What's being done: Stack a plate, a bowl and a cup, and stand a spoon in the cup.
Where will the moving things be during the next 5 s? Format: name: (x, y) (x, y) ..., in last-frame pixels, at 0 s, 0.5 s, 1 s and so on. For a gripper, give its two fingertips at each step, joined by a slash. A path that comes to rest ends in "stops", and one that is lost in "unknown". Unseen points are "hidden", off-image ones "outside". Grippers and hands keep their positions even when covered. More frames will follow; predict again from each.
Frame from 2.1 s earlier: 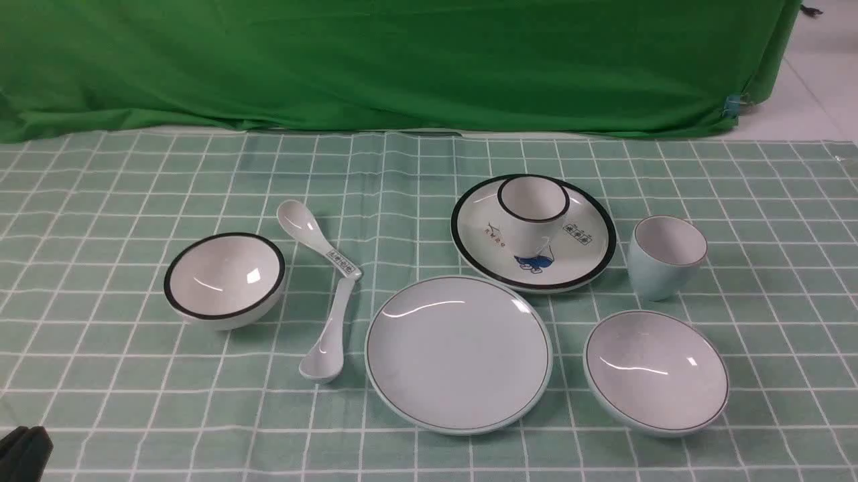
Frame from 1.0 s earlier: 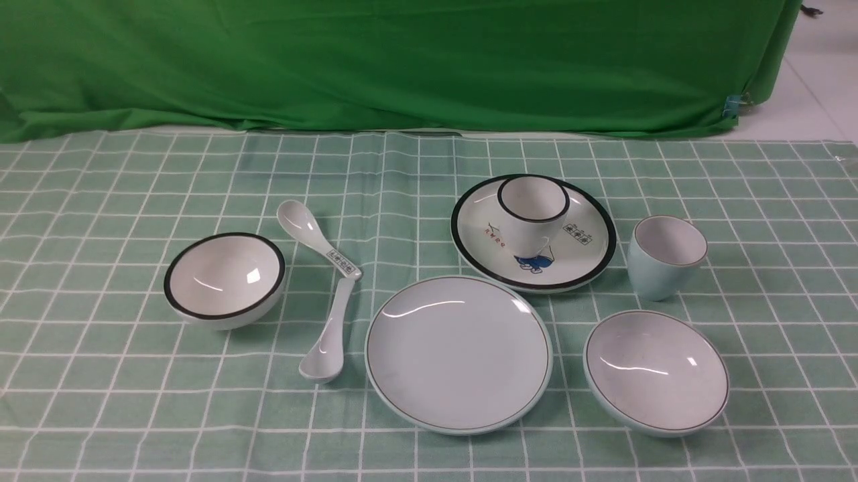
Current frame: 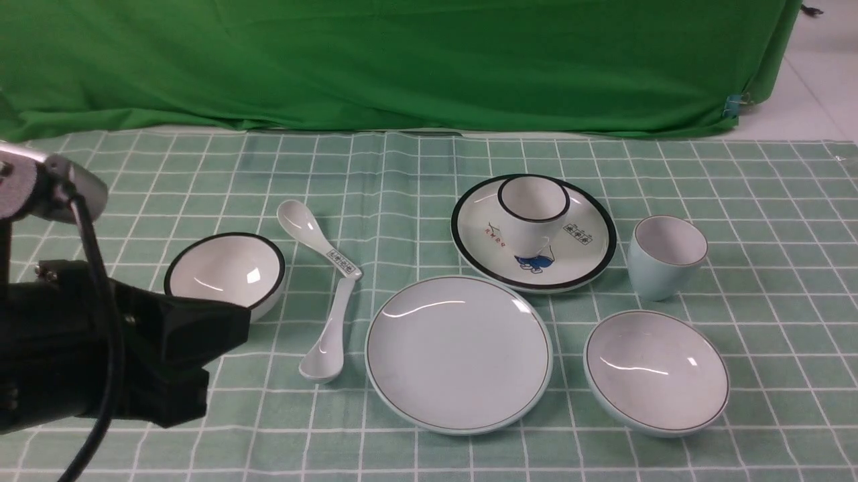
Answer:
pale blue bowl: (656, 372) (656, 372) (656, 372) (656, 372) (658, 368) (558, 321) (485, 329) (475, 343) stops
pale blue cup: (666, 257) (666, 257) (666, 257) (666, 257) (666, 257) hidden hidden hidden (666, 257) (666, 257) (624, 270)
robot's left gripper: (232, 320)/(234, 321) (234, 318)/(236, 319) (245, 335)/(247, 336) (239, 333)/(241, 334) stops
robot's right gripper: outside outside (677, 398)/(706, 372) (600, 402)/(630, 375) (598, 413)/(615, 395) (515, 367)/(520, 359) (438, 370)/(443, 362) (422, 391)/(453, 352) (593, 280)/(617, 253) (655, 251)/(687, 231) (638, 271)/(653, 261)

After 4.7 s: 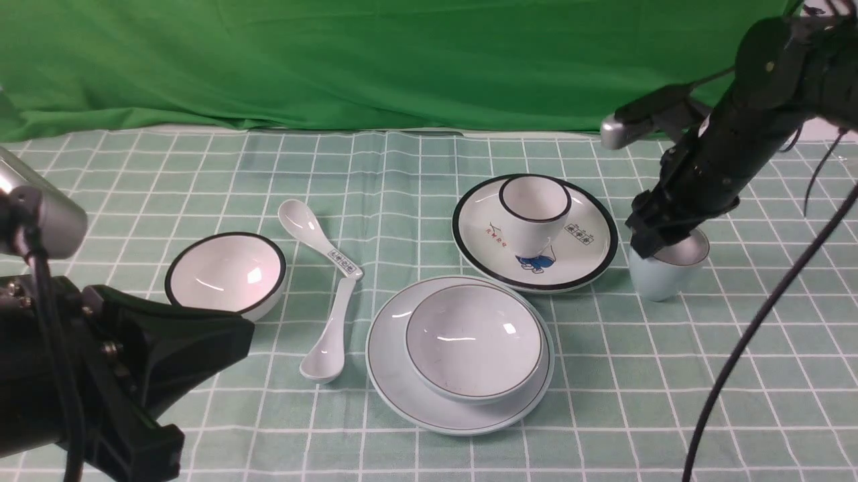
pale blue cup: (666, 257) (595, 279) (524, 301) (485, 317) (472, 323) stops
plain white ceramic spoon: (330, 331) (330, 331) (330, 331) (330, 331) (330, 331) (330, 331) (330, 331) (330, 331) (330, 331) (329, 317) (398, 244)
robot's left gripper: (237, 334)/(239, 335) (236, 334)/(238, 336) (236, 335)/(238, 337) (236, 335)/(238, 337) (236, 335)/(238, 337) (266, 365)/(267, 366) (355, 342)/(355, 342) (328, 291)/(342, 296) (327, 303)/(358, 313) (346, 306)/(355, 309) (419, 187)/(431, 191)
robot's right gripper: (638, 251)/(669, 232) (647, 277)/(653, 274) (495, 302)/(500, 295) (454, 341)/(459, 335) (442, 346)/(461, 324) (486, 260)/(508, 233) (743, 337)/(749, 331) (785, 367)/(791, 361) (783, 368)/(792, 360) (791, 382)/(800, 372) (839, 372)/(849, 362)

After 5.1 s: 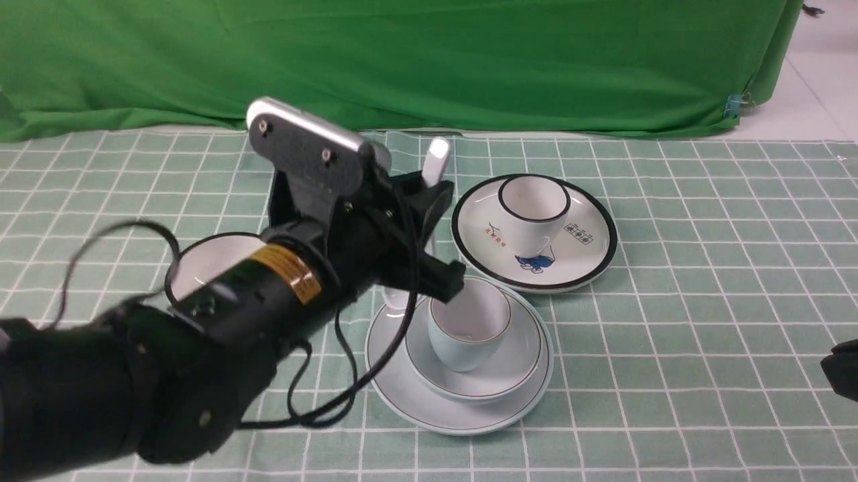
plain white ceramic spoon: (416, 228) (492, 244) (491, 275) (491, 289) stops
robot's left gripper: (438, 183)/(450, 189) (506, 209)/(517, 215) (500, 254)/(513, 262) (472, 235)/(511, 260) (309, 214)/(310, 215) (151, 356)/(152, 357) (171, 390)/(172, 392) (171, 391)/(173, 392) (171, 391)/(173, 392) (171, 391)/(173, 392) (161, 386)/(162, 388)
robot's right gripper: (840, 371)/(851, 361) (842, 373)/(853, 363) (842, 373)/(853, 364) (843, 373)/(854, 364) (848, 347)/outside (851, 347)/(854, 345) outside outside outside stops

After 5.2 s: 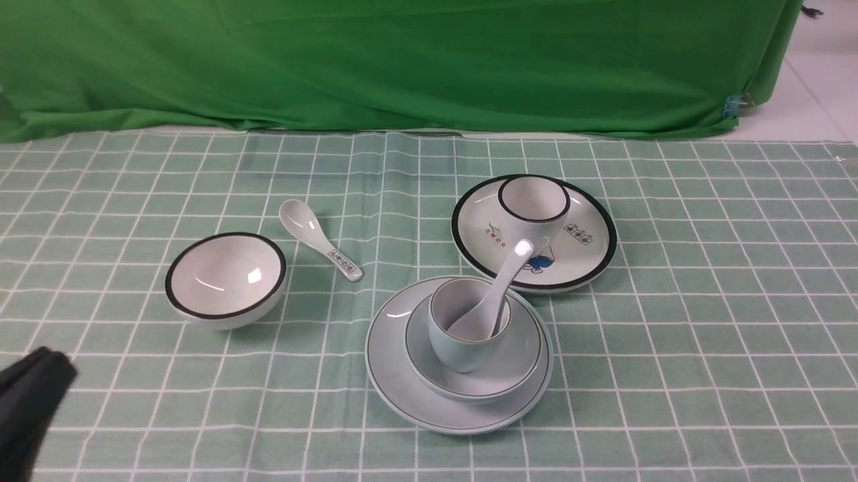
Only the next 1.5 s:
robot's left gripper: (54, 363)/(56, 364) (1, 439)/(3, 439) stops

